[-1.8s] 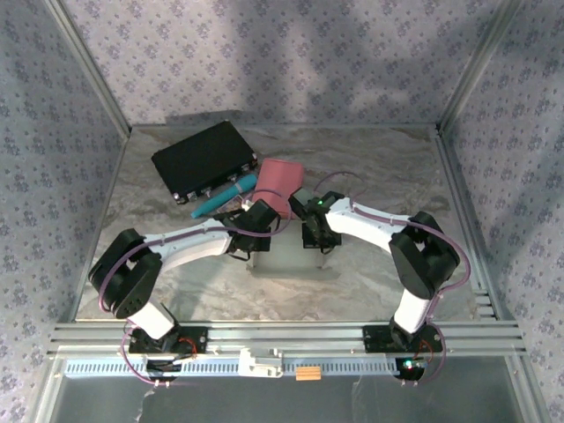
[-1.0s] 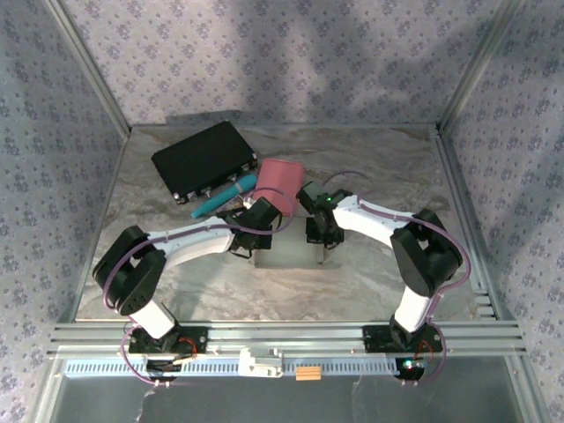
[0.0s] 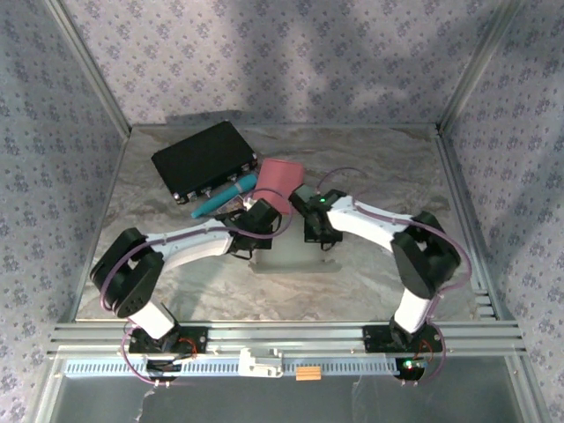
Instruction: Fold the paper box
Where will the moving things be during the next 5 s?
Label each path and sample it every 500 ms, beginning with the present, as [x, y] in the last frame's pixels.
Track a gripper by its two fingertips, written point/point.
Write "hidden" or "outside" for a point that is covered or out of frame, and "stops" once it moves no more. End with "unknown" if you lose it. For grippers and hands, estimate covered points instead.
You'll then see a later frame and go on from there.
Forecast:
robot's left gripper: [259, 236]/[260, 236] [260, 235]/[262, 235] [260, 235]/[262, 235] [260, 236]/[262, 237] [263, 236]/[264, 236] [257, 231]/[273, 232] [253, 221]/[263, 220] [250, 236]/[256, 235] [247, 231]/[253, 229] [254, 235]/[261, 233] [261, 234]/[267, 233]

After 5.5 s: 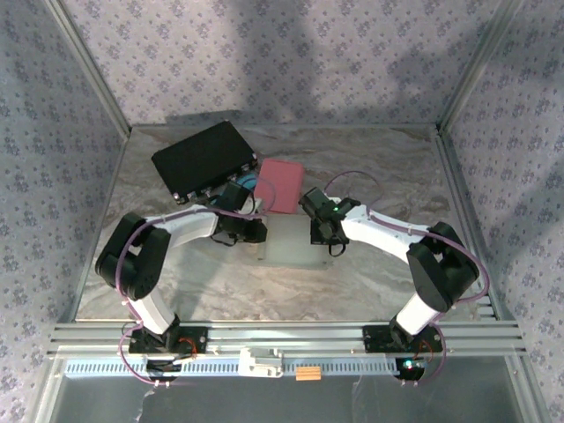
robot's left gripper: [261, 238]/[265, 238] [257, 239]/[258, 239] [256, 237]/[256, 237] [252, 236]/[262, 237] [248, 233]/[259, 234] [251, 234]/[259, 235] [253, 237]/[254, 237] [253, 235]/[254, 235] [251, 239]/[257, 240] [253, 241]/[254, 241] [252, 236]/[253, 236]

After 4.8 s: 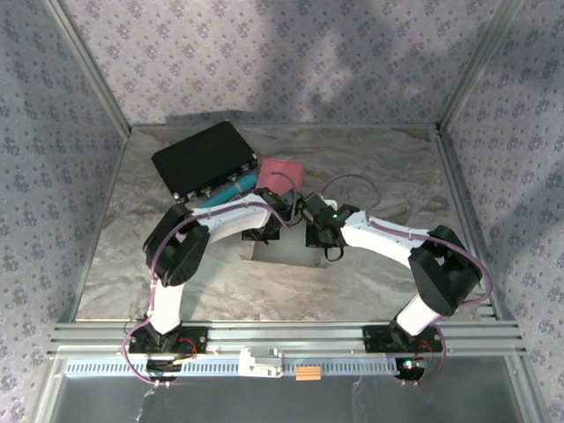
white paper box: [287, 241] [290, 241] [288, 244] [306, 240] [337, 233] [354, 229] [349, 229] [347, 230] [348, 230] [340, 230] [325, 230]
robot's left gripper: [252, 234]/[253, 234] [253, 235]/[259, 235] [259, 216]/[279, 218] [262, 188]/[282, 188] [257, 189]/[275, 189] [257, 206]/[273, 207] [264, 211]/[279, 211] [272, 216]/[285, 216] [262, 213]/[276, 213] [256, 214]/[269, 213] [236, 216]/[250, 215]
robot's right gripper: [319, 238]/[320, 238] [322, 241]/[323, 241] [321, 241]/[322, 241] [343, 242]/[344, 242] [367, 254]/[367, 255] [354, 264]/[354, 266] [354, 251]/[355, 266] [356, 193]/[368, 211] [315, 203]/[332, 207] [324, 200]/[325, 201] [322, 192]/[322, 193]

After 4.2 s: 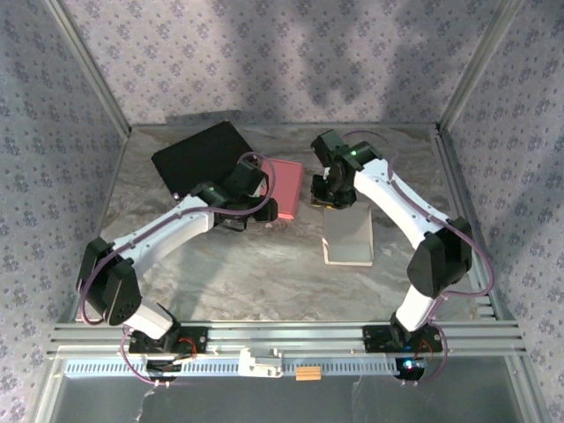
white paper box: [348, 230] [334, 230] [320, 229] [308, 229] [308, 229] [308, 229] [309, 227] [309, 224] [309, 219] [317, 219] [332, 200]
pink box: [278, 189] [277, 188] [277, 188] [277, 188] [277, 188] [277, 188] [277, 188] [277, 188] [277, 188] [277, 188] [281, 174]
robot's left gripper: [259, 213]/[273, 213] [249, 215]/[263, 214] [231, 222]/[245, 221] [230, 227]/[246, 226] [246, 216]/[262, 220] [257, 216]/[272, 221] [260, 217]/[270, 219] [266, 216]/[268, 217] [270, 207]/[271, 208] [279, 205]/[280, 205] [297, 186]/[297, 186]
robot's right gripper: [318, 204]/[326, 206] [330, 197]/[331, 197] [314, 193]/[314, 193] [311, 192]/[312, 202] [347, 164]/[362, 177] [352, 210]/[367, 210] [340, 203]/[352, 200] [341, 200]/[346, 199] [342, 198]/[342, 198] [353, 198]/[353, 198] [366, 185]/[366, 185]

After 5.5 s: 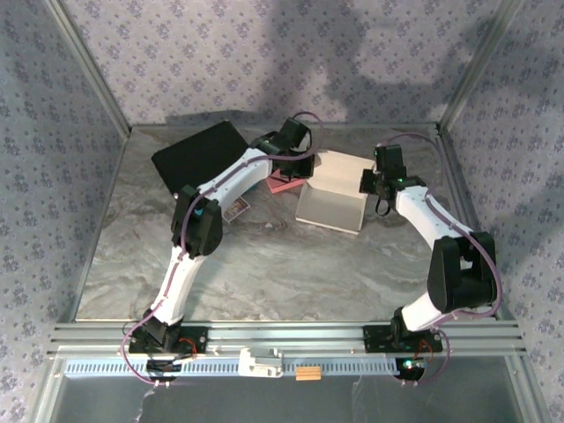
white paper box: [336, 191] [328, 205] [330, 192] [330, 191] [328, 191] [329, 189] [331, 187] [330, 188] [328, 191] [329, 193] [333, 195]
robot's left gripper: [308, 174]/[309, 174] [302, 199]/[303, 199] [280, 189]/[294, 191] [288, 159]/[299, 165] [298, 163]/[304, 167] [303, 158]/[305, 159] [306, 157]/[306, 157] [303, 161]/[303, 161] [301, 167]/[302, 167] [305, 176]/[305, 176] [310, 180]/[311, 180]
robot's right gripper: [371, 180]/[372, 180] [368, 197]/[368, 197] [369, 188]/[369, 188] [368, 187]/[369, 187] [366, 185]/[366, 185] [366, 185]/[366, 185] [366, 183]/[366, 183] [361, 179]/[362, 179] [359, 185]/[360, 185] [361, 197]/[365, 197] [353, 201]/[371, 209]

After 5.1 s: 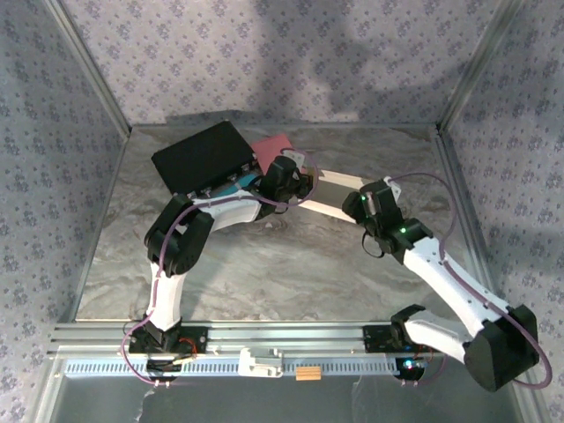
white paper box: [334, 196] [337, 197] [340, 198] [343, 199] [342, 222] [342, 222] [345, 221] [348, 221] [352, 223] stops
robot's left gripper: [310, 180]/[311, 180] [312, 182]/[312, 182] [314, 183]/[314, 183] [311, 187]/[315, 188] [292, 232]/[304, 235] [289, 202]/[303, 201] [311, 186]/[324, 185] [316, 204]/[329, 205] [320, 208]/[331, 209] stops
robot's right gripper: [351, 201]/[368, 212] [355, 175]/[359, 195] [355, 170]/[353, 190] [350, 180]/[349, 200] [347, 227]/[348, 248] [348, 226]/[349, 247] [352, 227]/[356, 248] [357, 229]/[367, 249] [357, 219]/[370, 238] [377, 199]/[394, 216] [376, 220]/[392, 233]

